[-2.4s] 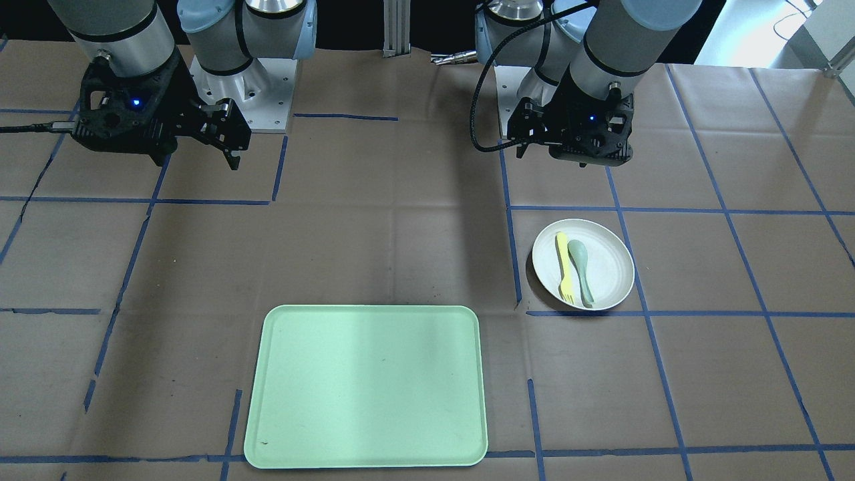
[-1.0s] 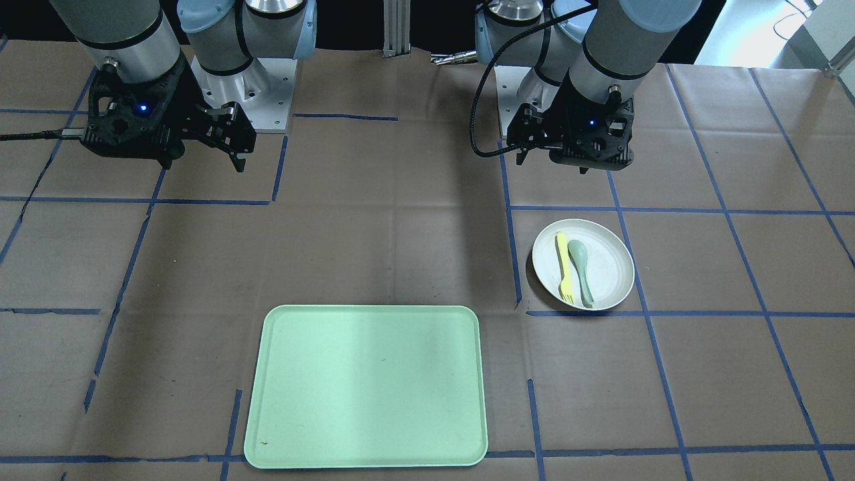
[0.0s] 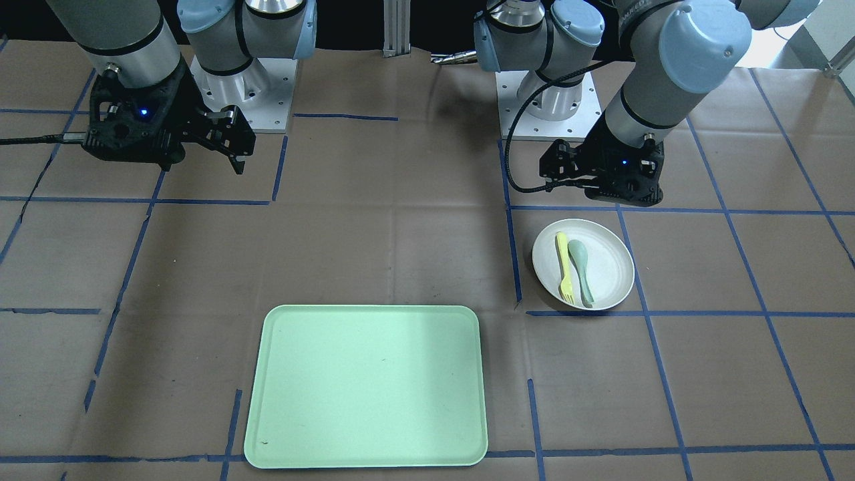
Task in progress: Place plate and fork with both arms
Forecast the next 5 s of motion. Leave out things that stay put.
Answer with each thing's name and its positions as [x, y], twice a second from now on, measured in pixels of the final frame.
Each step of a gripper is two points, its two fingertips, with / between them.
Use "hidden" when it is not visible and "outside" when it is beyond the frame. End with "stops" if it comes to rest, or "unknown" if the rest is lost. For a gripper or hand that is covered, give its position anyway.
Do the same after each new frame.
white round plate: [583, 265] [583, 265] [583, 265] [583, 265] [583, 265] [583, 265] [583, 265] [582, 265] [574, 266] [532, 270] [489, 274]
yellow plastic fork: [565, 267] [565, 267] [565, 267] [565, 267] [565, 267] [565, 267] [565, 267] [565, 267] [556, 268] [515, 273] [472, 278]
grey-green plastic spoon: [581, 270] [581, 270] [581, 270] [581, 270] [581, 270] [581, 270] [581, 270] [581, 270] [572, 271] [532, 276] [489, 281]
robot's left gripper: [603, 196]/[551, 188] [635, 227]/[588, 216] [648, 252]/[606, 242] [643, 266]/[606, 257] [636, 267]/[607, 260] [633, 267]/[609, 262] [632, 266]/[614, 263] [625, 265]/[620, 264] [617, 267]/[615, 267] [571, 267]/[569, 266] [504, 297]/[502, 297]

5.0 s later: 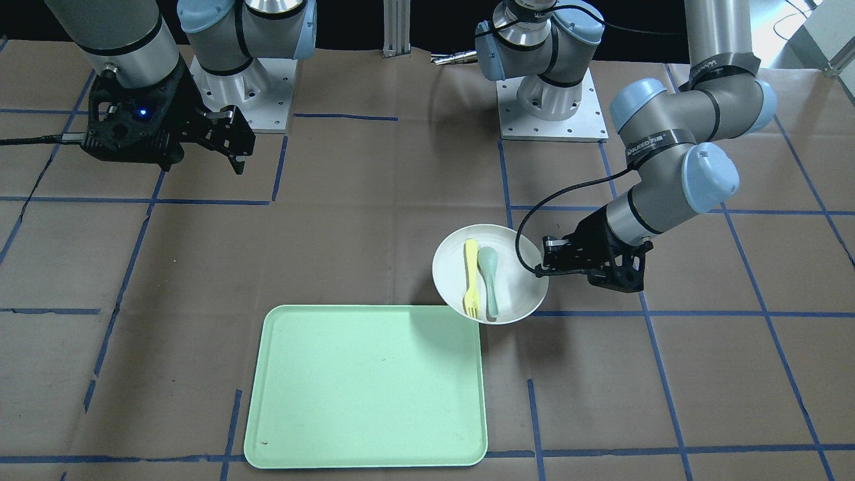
white round plate: [489, 274] [435, 328] [383, 380] [385, 383] stops
yellow plastic fork: [472, 278] [417, 332] [366, 384] [367, 387] stops
grey-green plastic spoon: [489, 281] [435, 334] [385, 385] [386, 389] stops
robot's left gripper: [504, 297]/[502, 297] [451, 358]/[449, 358] [439, 373]/[436, 373] [440, 379]/[437, 379] [442, 380]/[439, 380] [444, 382]/[438, 382] [472, 355]/[433, 353] [540, 264]/[484, 262] [568, 182]/[510, 179] [565, 157]/[509, 153] [562, 178]/[507, 175]
robot's right gripper: [240, 170]/[173, 166] [240, 170]/[173, 166] [239, 170]/[173, 166] [239, 170]/[172, 166] [238, 171]/[171, 168] [236, 180]/[169, 176] [236, 190]/[168, 186] [239, 207]/[170, 204] [238, 217]/[169, 215] [279, 245]/[211, 245] [355, 301]/[291, 300]

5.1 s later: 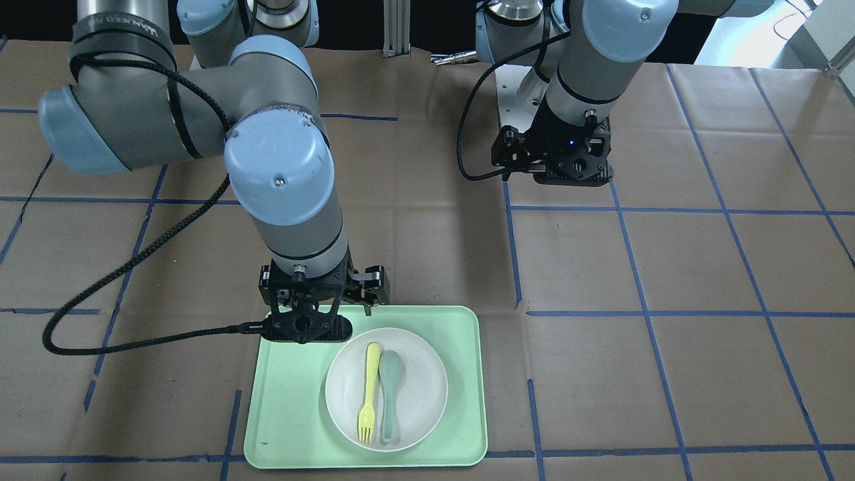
yellow plastic fork: [369, 391] [369, 391] [369, 391] [369, 391] [369, 391] [369, 391] [369, 391] [369, 392] [369, 395] [341, 390] [299, 382]
robot's left gripper: [562, 179]/[507, 176] [564, 176]/[508, 173] [564, 175]/[508, 171] [563, 176]/[508, 173] [563, 176]/[508, 173] [563, 177]/[508, 174] [563, 177]/[508, 174] [564, 173]/[509, 170] [569, 167]/[512, 164] [572, 162]/[514, 159] [573, 159]/[515, 156]
robot's right gripper: [367, 312]/[303, 311] [374, 341]/[330, 340] [378, 364]/[346, 363] [380, 374]/[349, 374] [377, 377]/[350, 376] [378, 377]/[350, 376] [379, 377]/[351, 377] [377, 380]/[354, 380] [372, 384]/[362, 384] [367, 370]/[356, 370] [312, 369]/[301, 369]

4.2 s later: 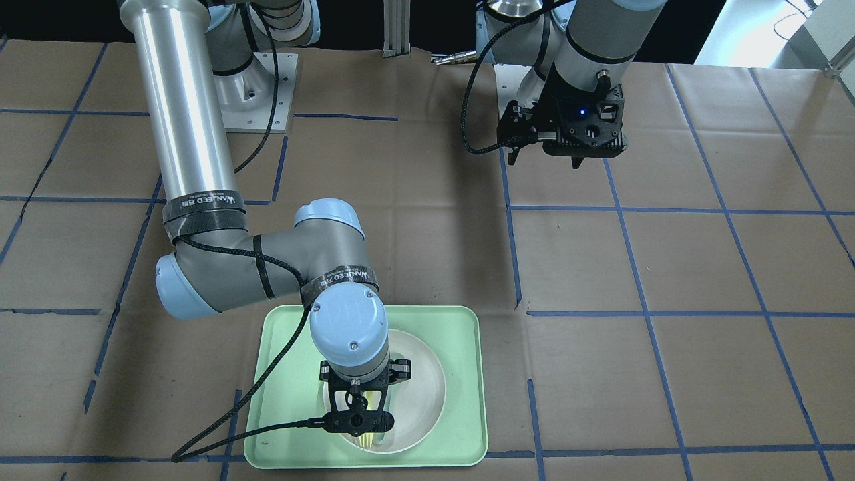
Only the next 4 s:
yellow plastic fork: [369, 395] [327, 387] [297, 383] [291, 386] [286, 390] stops
robot's left gripper: [571, 164]/[513, 161] [572, 161]/[514, 157] [574, 158]/[515, 155] [576, 148]/[517, 145] stops
robot's right gripper: [373, 383]/[362, 382] [356, 366]/[345, 366] [295, 367]/[284, 367] [291, 373]/[281, 373] [297, 378]/[261, 378] [286, 333]/[225, 334] [245, 254]/[179, 256] [243, 193]/[178, 194] [238, 186]/[172, 186]

